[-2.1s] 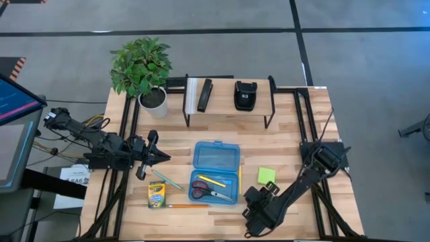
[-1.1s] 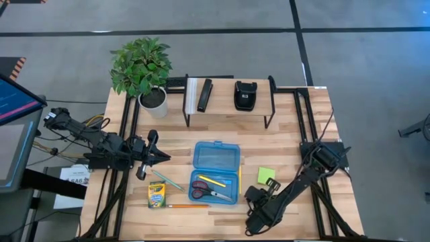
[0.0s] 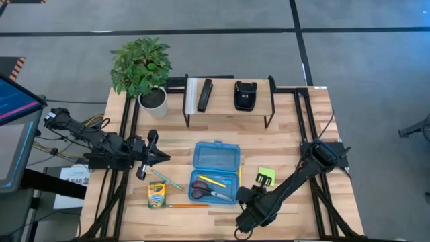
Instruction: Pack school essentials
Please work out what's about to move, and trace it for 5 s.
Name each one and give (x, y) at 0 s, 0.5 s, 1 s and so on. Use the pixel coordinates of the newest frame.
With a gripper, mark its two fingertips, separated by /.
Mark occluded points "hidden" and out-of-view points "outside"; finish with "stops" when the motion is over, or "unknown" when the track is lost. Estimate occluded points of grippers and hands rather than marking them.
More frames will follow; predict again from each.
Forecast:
robot's left gripper: (170, 158)/(170, 159) (170, 158)/(170, 159) (170, 158)/(170, 159) (170, 158)/(170, 159) (170, 158)/(170, 158) (170, 158)/(170, 159) (170, 158)/(170, 159) (175, 166)/(175, 167) (192, 184)/(191, 184) (211, 187)/(211, 188) (206, 187)/(206, 188)
robot's right gripper: (253, 192)/(254, 188) (255, 196)/(256, 191) (256, 202)/(259, 190) (260, 194)/(260, 191) (238, 186)/(238, 185) (219, 189)/(219, 186) (220, 192)/(220, 181) (218, 185)/(220, 175) (214, 187)/(217, 178) (215, 191)/(218, 181) (225, 193)/(228, 183)

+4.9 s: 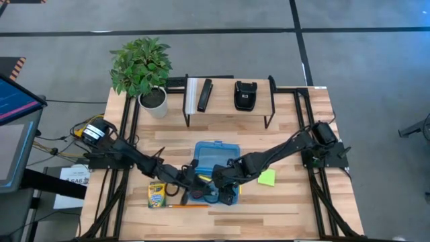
yellow marker: (240, 179) (240, 179) hidden hidden hidden hidden (239, 166) (224, 173) (211, 179) stops
robot's left gripper: (209, 188)/(209, 189) (191, 171)/(191, 172) (183, 165)/(183, 166) (184, 165)/(184, 166) (184, 165)/(184, 166) (184, 165)/(184, 166) (184, 165)/(184, 166) (179, 164)/(179, 164) (178, 169)/(178, 169) (174, 176)/(173, 177) (172, 179)/(170, 184)
robot's right gripper: (220, 193)/(222, 184) (241, 193)/(246, 184) (241, 184)/(246, 178) (238, 178)/(243, 173) (246, 175)/(248, 172) (250, 169)/(250, 168) (249, 163)/(249, 163) (222, 175)/(222, 175) (218, 187)/(218, 184) (218, 189)/(219, 178) (218, 189)/(220, 180)

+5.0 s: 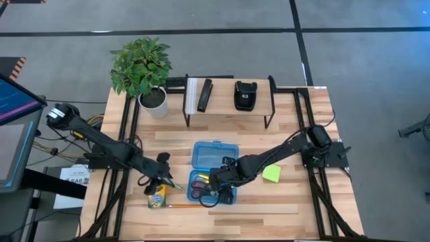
teal pencil: (167, 180) (167, 180) hidden hidden hidden hidden (212, 188) stops
robot's left gripper: (172, 179)/(170, 184) (175, 181)/(172, 187) (174, 180)/(173, 183) (175, 174)/(175, 174) (188, 172)/(188, 172) (206, 182)/(206, 182) (215, 186)/(215, 186) (221, 187)/(220, 190) (203, 193)/(201, 199) (186, 200)/(184, 206) (185, 201)/(184, 207)
robot's right gripper: (218, 189)/(220, 180) (221, 194)/(221, 185) (224, 192)/(224, 182) (227, 191)/(227, 181) (233, 175)/(235, 166) (242, 169)/(245, 159) (247, 166)/(250, 158) (245, 166)/(248, 158) (245, 166)/(248, 158) (244, 164)/(247, 156) (243, 163)/(247, 155)

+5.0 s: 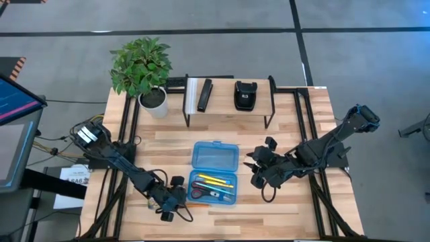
orange pencil: (188, 206) (187, 203) (185, 211) (204, 200) (209, 194) (211, 190) stops
robot's left gripper: (185, 201)/(184, 207) (183, 202)/(183, 203) (182, 211)/(182, 211) (201, 196)/(200, 196) (206, 191)/(206, 191) (209, 185)/(207, 190) (210, 178)/(209, 183) (196, 168)/(194, 174) stops
robot's right gripper: (243, 163)/(247, 155) (243, 163)/(247, 155) (243, 163)/(247, 155) (243, 163)/(246, 154) (243, 160)/(246, 152) (243, 160)/(246, 152) (253, 171)/(256, 164) (255, 179)/(259, 171) (258, 171)/(261, 163) (261, 185)/(265, 174) (269, 182)/(274, 170)

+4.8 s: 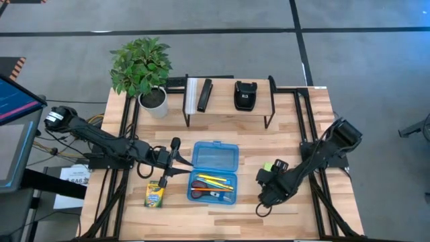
green sticky note pad: (271, 171) (271, 171) hidden hidden hidden hidden hidden hidden (224, 184) stops
robot's left gripper: (193, 166)/(192, 172) (193, 167)/(192, 172) (193, 167)/(192, 172) (193, 167)/(192, 172) (191, 166)/(189, 171) (190, 166)/(188, 171) (190, 165)/(188, 171) (176, 169)/(175, 172) (156, 181)/(156, 181) (145, 186)/(145, 186) (149, 198)/(149, 198)
robot's right gripper: (266, 184)/(271, 171) (270, 181)/(274, 170) (270, 174)/(271, 171) (269, 175)/(269, 173) (248, 184)/(248, 182) (226, 184)/(227, 182) (226, 192)/(227, 185) (218, 197)/(218, 184) (204, 195)/(203, 182) (202, 194)/(201, 182) (194, 196)/(194, 183)

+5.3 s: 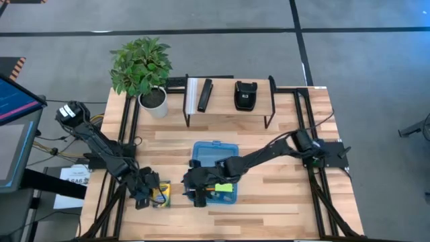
blue plastic pencil case: (214, 173) (214, 173) (214, 173) (217, 171) (220, 171) (223, 170) (223, 170) (223, 170) (223, 170) (227, 169) (227, 169)
small blue eraser: (222, 194) (222, 194) (222, 194) (226, 193) (228, 192) (231, 192) (231, 192) (231, 192) (231, 192) (235, 190) (235, 190)
green sticky note pad: (224, 184) (224, 184) (224, 184) (228, 182) (230, 181) (233, 180) (233, 180) (233, 180) (233, 180) (237, 179) (237, 179)
yellow crayon box: (161, 194) (168, 194) (171, 194) (173, 195) (174, 195) (174, 196) (174, 196) (174, 196) (177, 194) stops
robot's left gripper: (153, 195)/(153, 195) (160, 192)/(160, 192) (163, 191)/(163, 191) (164, 192)/(164, 192) (163, 193)/(163, 193) (163, 194)/(163, 194) (164, 203)/(164, 203) (165, 203)/(165, 203) (169, 202)/(169, 202) stops
robot's right gripper: (185, 194)/(184, 182) (178, 190)/(177, 181) (182, 191)/(181, 183) (190, 191)/(189, 183) (193, 190)/(193, 183) (185, 199)/(185, 191) (185, 202)/(185, 197) (186, 204)/(186, 201) (186, 196)/(186, 193) stops

